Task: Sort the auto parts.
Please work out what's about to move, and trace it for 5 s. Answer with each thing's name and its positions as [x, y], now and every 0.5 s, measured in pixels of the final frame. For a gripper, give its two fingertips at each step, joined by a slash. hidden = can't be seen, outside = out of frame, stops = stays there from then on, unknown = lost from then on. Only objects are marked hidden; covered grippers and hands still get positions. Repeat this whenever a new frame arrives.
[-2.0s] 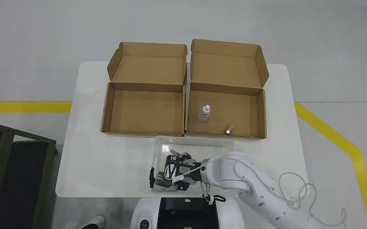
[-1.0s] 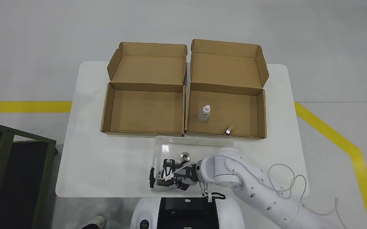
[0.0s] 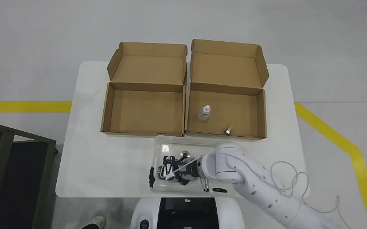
dark metal cylindrical sleeve: [165, 173] [168, 173] [169, 173] [171, 173] [174, 172] [173, 167] [173, 158] [170, 149] [166, 147] stops
robot's right gripper: [170, 180]/[171, 163] [174, 177]/[176, 160] [172, 181]/[175, 162] [173, 182]/[175, 164] [174, 182]/[175, 164] [168, 177]/[172, 159] [169, 164]/[174, 147] [162, 153]/[168, 135] stops

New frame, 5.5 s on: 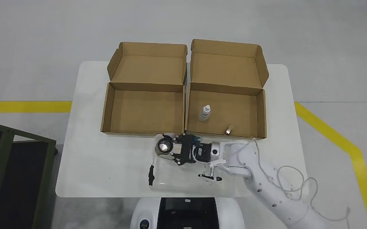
dark metal cylindrical sleeve: [164, 147] [160, 125] [154, 114] [147, 112] [147, 113] stops
robot's right gripper: [158, 154]/[163, 135] [154, 131]/[161, 114] [147, 120]/[155, 105] [139, 117]/[146, 103] [137, 119]/[143, 105] [138, 119]/[145, 105] [130, 122]/[144, 90] [137, 138]/[150, 100] [160, 161]/[169, 120] [172, 174]/[177, 133] [175, 173]/[182, 139]

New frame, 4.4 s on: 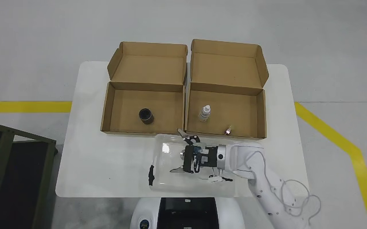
silver flanged bushing: [185, 155] [185, 155] [185, 155] [185, 155] [185, 154] [183, 153] [177, 147] [174, 129] [181, 108] [185, 106] [177, 109]
robot's right gripper: [171, 172]/[177, 131] [174, 177]/[180, 138] [178, 165]/[182, 143] [179, 166]/[185, 142] [179, 163]/[184, 142] [178, 157]/[180, 147] [169, 153]/[171, 143] [167, 131]/[171, 121] [185, 102]/[190, 96] [191, 99]/[196, 93] [170, 109]/[175, 102]

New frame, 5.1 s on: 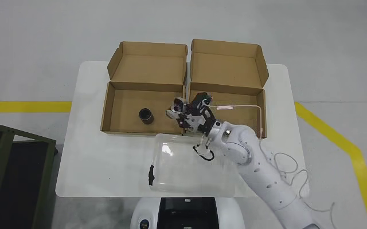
silver flanged bushing: [174, 110] [169, 110] [165, 111] [163, 116] stops
robot's right gripper: [167, 109]/[173, 103] [159, 109]/[165, 102] [158, 110]/[163, 104] [157, 116]/[161, 109] [147, 126]/[163, 98] [151, 120]/[173, 86] [201, 114]/[234, 89] [237, 121]/[277, 105] [241, 128]/[282, 113] stops

